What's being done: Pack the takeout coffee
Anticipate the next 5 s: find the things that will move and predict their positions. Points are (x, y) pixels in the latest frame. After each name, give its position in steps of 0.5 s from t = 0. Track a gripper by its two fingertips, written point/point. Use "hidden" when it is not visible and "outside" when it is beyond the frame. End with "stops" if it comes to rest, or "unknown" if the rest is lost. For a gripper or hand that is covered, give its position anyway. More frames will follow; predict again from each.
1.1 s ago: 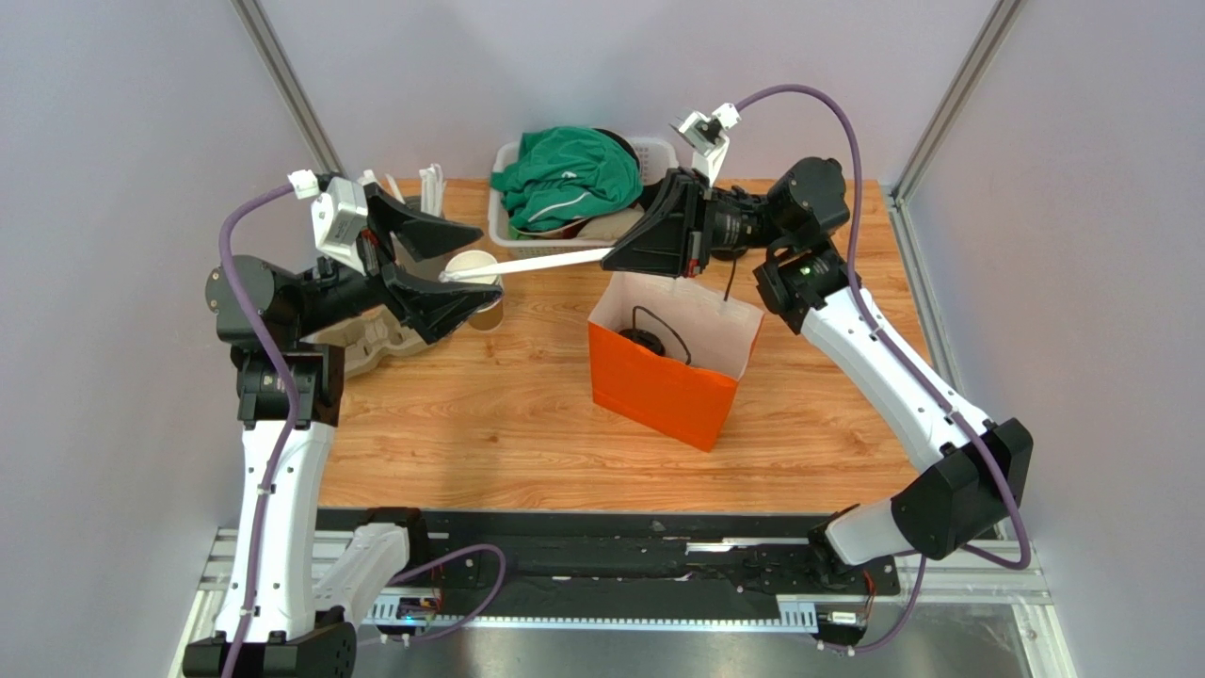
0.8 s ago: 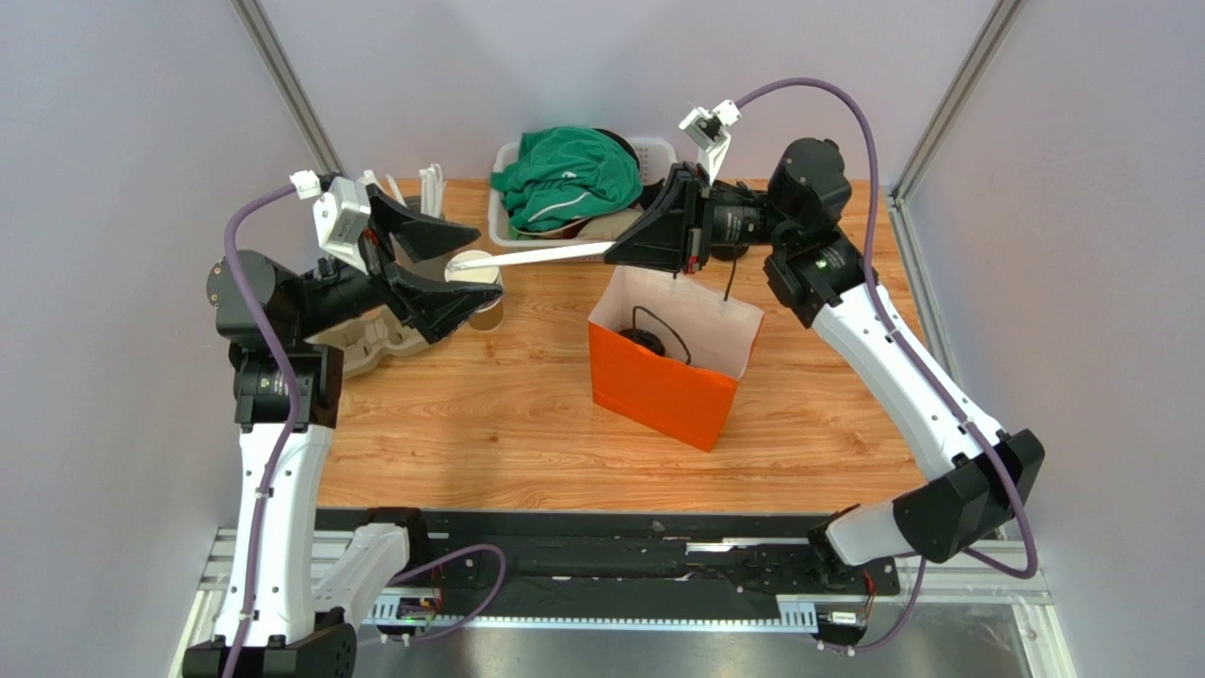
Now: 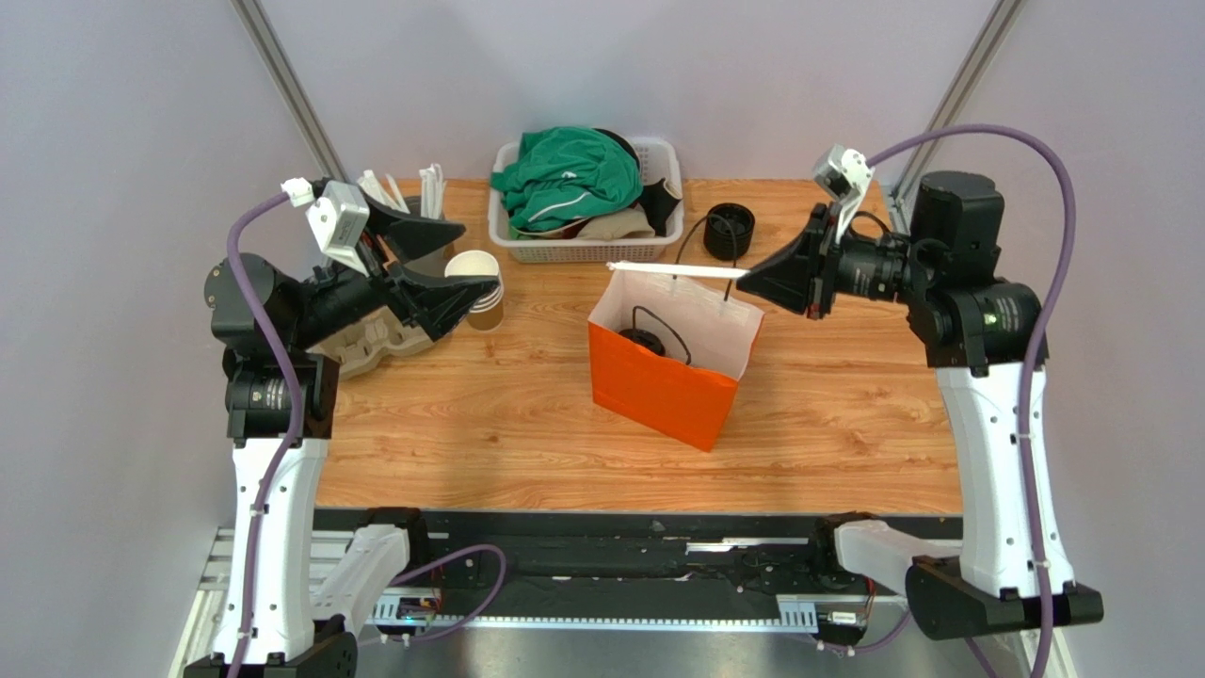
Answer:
white wrapped straw: (683, 271) (736, 295) (727, 288) (707, 329) (693, 347) (694, 363) hidden hidden hidden hidden hidden
robot's left gripper: (464, 227)/(496, 276) (464, 231)/(497, 278) (465, 233)/(498, 279) (466, 234)/(499, 279) (463, 234)/(498, 278) (463, 234)/(498, 278) (463, 233)/(497, 277) (463, 232)/(497, 276) (446, 223)/(488, 259) (421, 213)/(472, 243) (353, 226)/(422, 262)
robot's right gripper: (740, 279)/(741, 278) (778, 304)/(779, 302) (765, 287)/(766, 286) (747, 327)/(748, 325) (723, 342)/(724, 341) (715, 354)/(716, 352) (716, 349)/(724, 325) (739, 317)/(753, 281) (742, 334)/(782, 282) (763, 278)/(827, 236) (825, 225)/(911, 204)

